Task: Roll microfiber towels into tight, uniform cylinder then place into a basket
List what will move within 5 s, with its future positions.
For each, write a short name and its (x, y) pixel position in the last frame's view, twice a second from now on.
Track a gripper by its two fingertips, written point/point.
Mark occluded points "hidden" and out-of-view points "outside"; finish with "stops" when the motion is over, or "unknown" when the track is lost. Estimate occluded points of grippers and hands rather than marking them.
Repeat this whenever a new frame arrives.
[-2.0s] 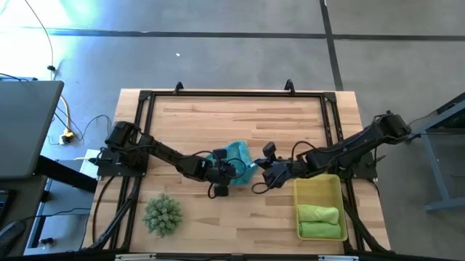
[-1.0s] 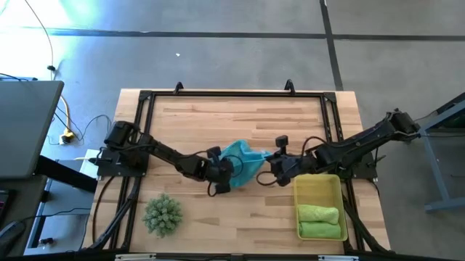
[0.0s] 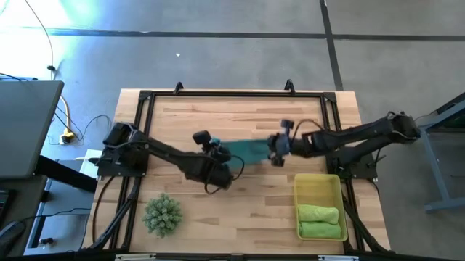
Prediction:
teal microfiber towel: (240, 153) (234, 111) (234, 130) (235, 148) (235, 159) (235, 156) (235, 154) stops
robot's left gripper: (219, 141)/(219, 141) (203, 97)/(203, 97) (212, 117)/(212, 117) (219, 173)/(219, 173) (216, 182)/(216, 182) (213, 161)/(213, 161) (211, 154)/(211, 154) (211, 152)/(211, 152) (212, 147)/(212, 147) (211, 143)/(211, 143) (211, 142)/(211, 142)
robot's right gripper: (268, 140)/(268, 140) (264, 99)/(264, 99) (264, 124)/(264, 124) (267, 171)/(267, 171) (261, 175)/(261, 175) (259, 155)/(259, 155) (257, 149)/(257, 149) (256, 148)/(256, 148) (256, 143)/(256, 143) (256, 140)/(256, 140) (255, 139)/(255, 139)

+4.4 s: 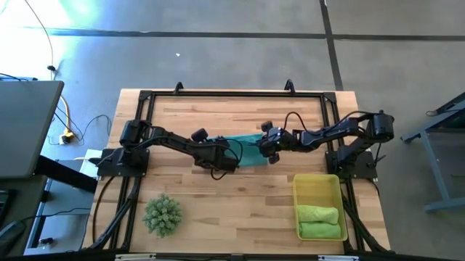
teal microfiber towel: (235, 152) (235, 151) (235, 151) (235, 151) (235, 151) (235, 151) (242, 153) (252, 155) stops
robot's left gripper: (211, 143)/(211, 143) (211, 142)/(211, 142) (211, 141)/(211, 141) (211, 140)/(211, 140) (209, 138)/(212, 142) (213, 153)/(216, 157) (219, 166)/(222, 171) (241, 170)/(242, 176) (231, 155)/(233, 160) (226, 171)/(229, 175) (241, 171)/(242, 176)
robot's right gripper: (255, 141)/(255, 141) (255, 139)/(255, 139) (257, 133)/(256, 128) (255, 139)/(255, 133) (257, 151)/(257, 145) (260, 148)/(260, 143) (256, 151)/(257, 146) (264, 160)/(265, 155) (261, 145)/(261, 139) (269, 150)/(271, 145) (262, 141)/(263, 135)

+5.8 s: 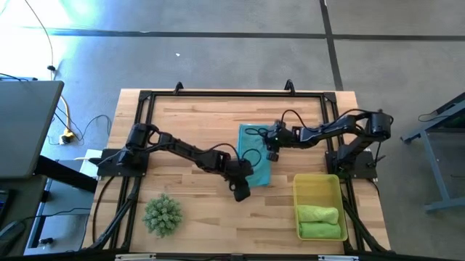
teal microfiber towel: (254, 155) (254, 155) (254, 155) (254, 154) (253, 155) (248, 157) (245, 159) stops
robot's left gripper: (247, 184)/(249, 189) (252, 182)/(252, 188) (241, 173)/(237, 178) (242, 172)/(237, 175) (242, 175)/(238, 178) (237, 181)/(237, 181) (228, 179)/(228, 179) (230, 163)/(230, 163) (230, 177)/(230, 177) (233, 183)/(233, 183) (236, 183)/(236, 183)
robot's right gripper: (264, 144)/(265, 139) (265, 149)/(265, 143) (271, 163)/(270, 158) (272, 165)/(271, 160) (271, 165)/(270, 160) (271, 165)/(270, 160) (265, 176)/(262, 170) (261, 181)/(258, 175) (255, 184)/(252, 179) (260, 188)/(257, 183) (264, 187)/(261, 181)

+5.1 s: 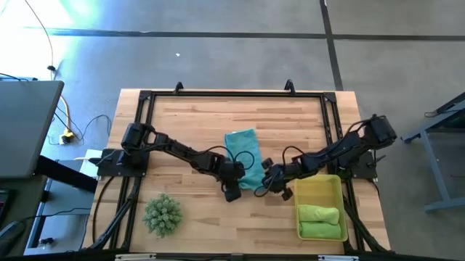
robot's right gripper: (264, 187)/(261, 182) (268, 188)/(264, 183) (267, 186)/(263, 181) (265, 186)/(265, 186) (264, 189)/(264, 189) (263, 184)/(263, 184) (261, 177)/(261, 177) (261, 177)/(260, 173) (260, 185)/(259, 180) (259, 181)/(257, 176) (259, 181)/(258, 177)

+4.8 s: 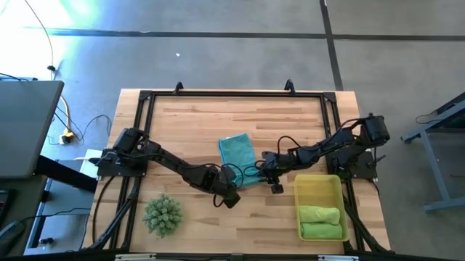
robot's left gripper: (230, 186)/(232, 188) (240, 188)/(241, 194) (233, 181)/(235, 187) (236, 187)/(237, 194) (233, 182)/(233, 189) (231, 186)/(231, 187) (231, 188)/(231, 188) (231, 188)/(231, 188) (233, 191)/(233, 191) (235, 198)/(235, 198) (233, 195)/(233, 196)
robot's right gripper: (259, 181)/(258, 176) (259, 182)/(258, 177) (259, 182)/(258, 177) (259, 182)/(258, 177) (259, 182)/(258, 177) (259, 182)/(258, 177) (262, 184)/(260, 179) (261, 183)/(258, 178) (260, 180)/(258, 177) (261, 186)/(261, 186) (260, 186)/(260, 186)

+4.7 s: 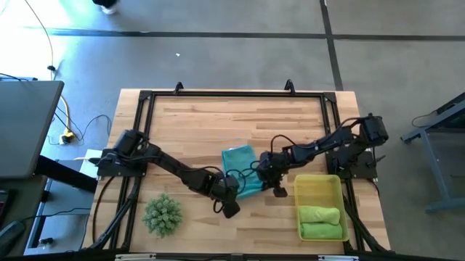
teal microfiber towel: (242, 172) (238, 167) (236, 165) (233, 162) (232, 161) (232, 161) (231, 161) (231, 161) (230, 161) (232, 162) (238, 166)
robot's left gripper: (234, 198)/(234, 199) (233, 193)/(233, 193) (228, 184)/(228, 184) (227, 183)/(227, 183) (226, 184)/(226, 184) (226, 184)/(226, 184) (226, 184)/(226, 184) (227, 185)/(227, 185) (225, 184)/(228, 187) (228, 183)/(231, 191) (238, 186)/(240, 193)
robot's right gripper: (262, 190)/(262, 190) (258, 182)/(258, 181) (256, 180)/(256, 180) (253, 172)/(253, 170) (257, 182)/(253, 176) (252, 174)/(250, 169) (253, 178)/(251, 172) (252, 173)/(250, 167) (253, 173)/(252, 170) (253, 177)/(253, 177) (259, 182)/(259, 182)

